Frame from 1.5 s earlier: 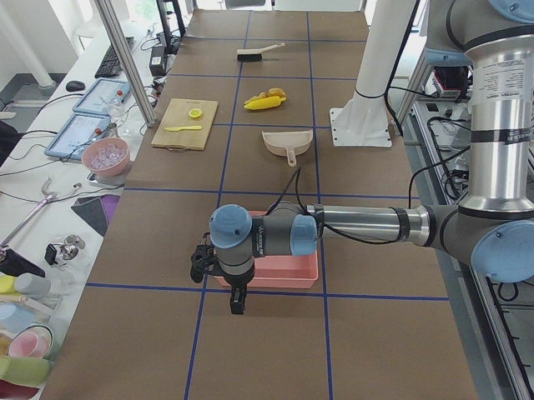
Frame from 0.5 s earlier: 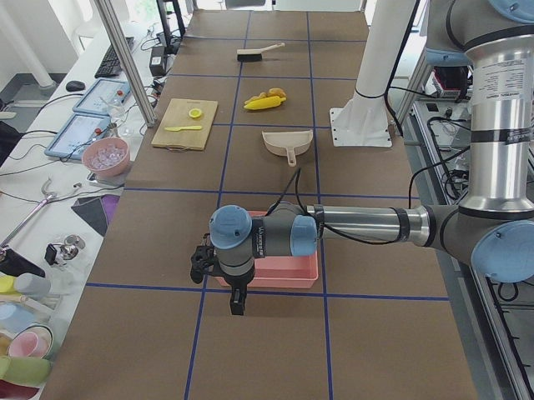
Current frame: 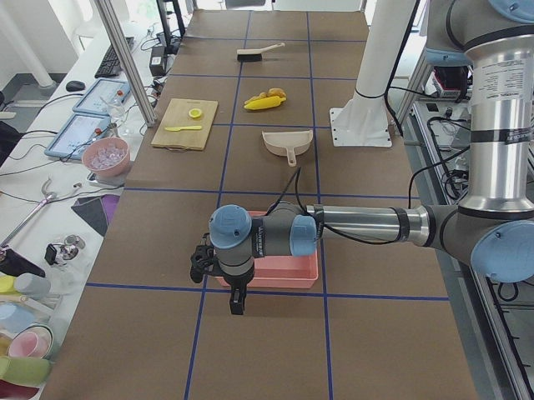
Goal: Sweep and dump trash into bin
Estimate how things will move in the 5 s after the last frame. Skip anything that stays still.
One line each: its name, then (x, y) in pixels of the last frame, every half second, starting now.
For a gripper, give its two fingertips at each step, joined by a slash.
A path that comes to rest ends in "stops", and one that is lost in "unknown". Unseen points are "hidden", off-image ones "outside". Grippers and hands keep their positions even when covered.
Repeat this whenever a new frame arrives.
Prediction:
beige hand brush with black bristles: (256, 53) (256, 53) (256, 53) (256, 53) (256, 53) (256, 53) (255, 52) (254, 49) (253, 45) (251, 34) (249, 23)
robot's left gripper: (241, 308)/(245, 276) (236, 305)/(241, 274) (234, 303)/(240, 272) (234, 302)/(240, 271) (231, 300)/(238, 269) (230, 298)/(236, 268) (229, 297)/(235, 267) (220, 275)/(228, 246) (201, 214)/(215, 192) (204, 169)/(224, 156) (232, 155)/(254, 149)
robot's right gripper: (275, 6)/outside (274, 6)/outside (271, 14)/(272, 7) (271, 31)/(271, 24) (276, 44)/(276, 36) (275, 52)/(275, 43) (275, 56)/(274, 48) (275, 56)/(274, 53) (271, 49)/(272, 47) (267, 40)/(267, 38) (268, 32)/(268, 30)

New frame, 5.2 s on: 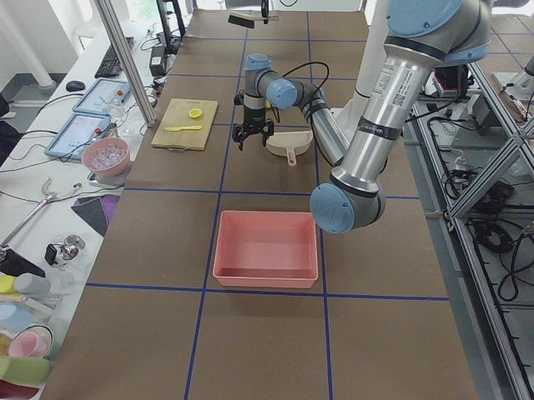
beige hand brush with black bristles: (249, 19) (252, 20) (255, 20) (259, 24) (265, 34) (266, 44) (268, 53) (270, 62) (272, 70) (274, 79) (273, 85)
beige dustpan: (288, 144) (288, 144) (288, 144) (288, 144) (288, 144) (286, 145) (284, 145) (281, 142) (277, 135) (273, 127) (269, 124)
robot's left gripper: (241, 151)/(262, 147) (259, 141)/(280, 140) (271, 149)/(292, 148) (277, 154)/(298, 153) (276, 159)/(296, 158) (277, 161)/(295, 160) (283, 162)/(291, 162) (282, 156)/(289, 155) (276, 146)/(284, 145) (273, 141)/(280, 140) (270, 138)/(277, 137)
robot's right gripper: (268, 28)/(268, 26) (269, 22)/(270, 21) (276, 22)/(276, 21) (280, 26)/(280, 26) (287, 36)/(286, 37) (291, 45)/(291, 45) (289, 54)/(288, 54) (290, 65)/(290, 65) (293, 72)/(292, 72) (295, 76)/(294, 76) (294, 82)/(294, 82)

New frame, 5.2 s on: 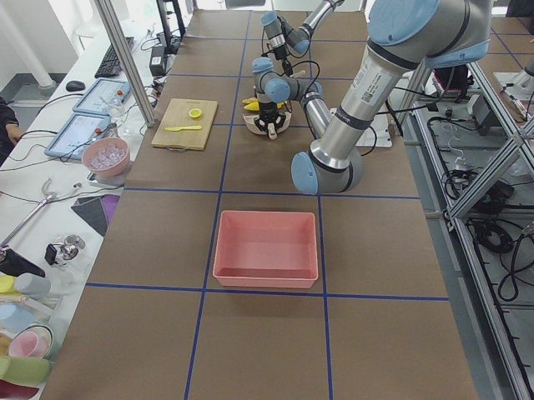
beige hand brush with black bristles: (273, 87) (268, 95) (264, 102) (262, 100) (259, 97) (256, 90) (250, 76) (243, 58) (236, 40) (240, 42) (249, 41)
beige dustpan: (268, 123) (267, 123) (266, 122) (266, 122) (266, 121) (265, 120) (263, 118) (259, 112) (253, 104) (230, 107) (226, 124)
yellow corn cob: (264, 104) (261, 107) (258, 110) (260, 110) (262, 111) (263, 110) (262, 108) (258, 102) (251, 95) (227, 97) (221, 115)
knobbly toy ginger root: (255, 100) (255, 108) (255, 115) (256, 115) (256, 114) (256, 113) (255, 111) (251, 106) (245, 100) (222, 103) (216, 123)
robot's left gripper: (269, 137)/(276, 136) (268, 136)/(275, 134) (268, 136)/(275, 134) (268, 136)/(275, 135) (268, 136)/(275, 135) (267, 135)/(273, 134) (266, 133)/(272, 133) (265, 128)/(272, 127) (262, 120)/(269, 119) (243, 121)/(250, 120) (240, 139)/(248, 136)
robot's right gripper: (294, 84)/(293, 84) (290, 96)/(289, 95) (288, 108)/(288, 108) (289, 113)/(288, 113) (287, 107)/(287, 107) (280, 92)/(280, 92) (275, 81)/(275, 81) (258, 58)/(260, 58) (255, 48)/(255, 48) (259, 50)/(259, 49) (270, 44)/(270, 42)

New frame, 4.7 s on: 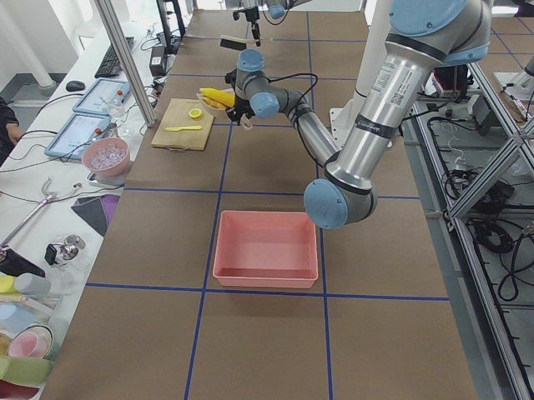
beige hand brush with black bristles: (241, 42) (253, 41) (265, 39) (277, 36) (286, 33) stops
beige dustpan: (224, 107) (227, 132) (230, 156) (242, 182) (261, 208) (277, 216) (293, 223) (311, 225) (327, 221) (329, 219) (323, 213)
yellow corn cob: (219, 97) (221, 123) (223, 149) (232, 180) (248, 211) (263, 219) (278, 228) (289, 235) (288, 238) (281, 241) (283, 249)
brown toy potato: hidden hidden (249, 148) (253, 161) (262, 183) (274, 194) (285, 205) (292, 213) (281, 225) (255, 243) (252, 256)
knobbly toy ginger root: (215, 103) (217, 131) (219, 158) (230, 192) (249, 226) (266, 235) (283, 244) (299, 246) (302, 247) (284, 256) (292, 260)
robot's left gripper: (238, 125)/(246, 123) (245, 148)/(253, 144) (258, 177)/(265, 172) (275, 205)/(281, 198) (301, 227)/(305, 218) (325, 237)/(327, 227) (340, 237)/(341, 227) (351, 233)/(351, 222) (362, 218)/(361, 207) (372, 214)/(371, 204) (374, 213)/(374, 202)
robot's right gripper: (261, 49)/(261, 48) (274, 41)/(274, 39) (286, 39)/(285, 37) (299, 37)/(298, 35) (305, 36)/(305, 34) (303, 37)/(303, 35) (302, 39)/(302, 37) (301, 40)/(301, 37) (296, 39)/(295, 33) (280, 26)/(280, 19) (266, 18)/(267, 10)

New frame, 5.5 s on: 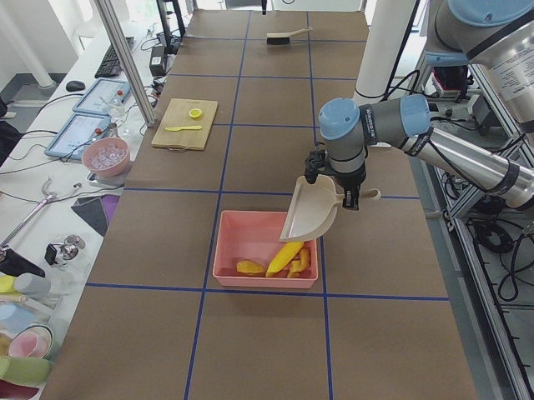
beige dustpan: (317, 208) (295, 189) (273, 169) (256, 155) stops
robot's left gripper: (353, 209)/(355, 199) (314, 198)/(319, 190) (279, 177)/(287, 171) (276, 162)/(285, 160) (269, 165)/(277, 164) (263, 168)/(271, 167) (260, 167)/(267, 167) (258, 167)/(268, 166) (252, 162)/(273, 160) (243, 156)/(264, 152) (225, 163)/(244, 150)

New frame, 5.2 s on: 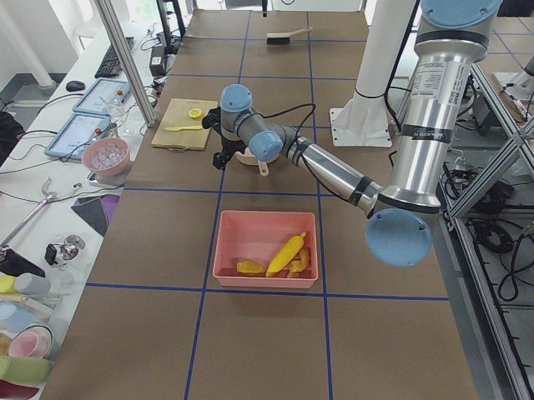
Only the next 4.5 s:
robot's left gripper: (221, 177)/(237, 159) (227, 220)/(233, 195) (259, 279)/(254, 249) (255, 292)/(250, 262) (243, 305)/(242, 274) (238, 308)/(238, 277) (236, 304)/(236, 273) stops

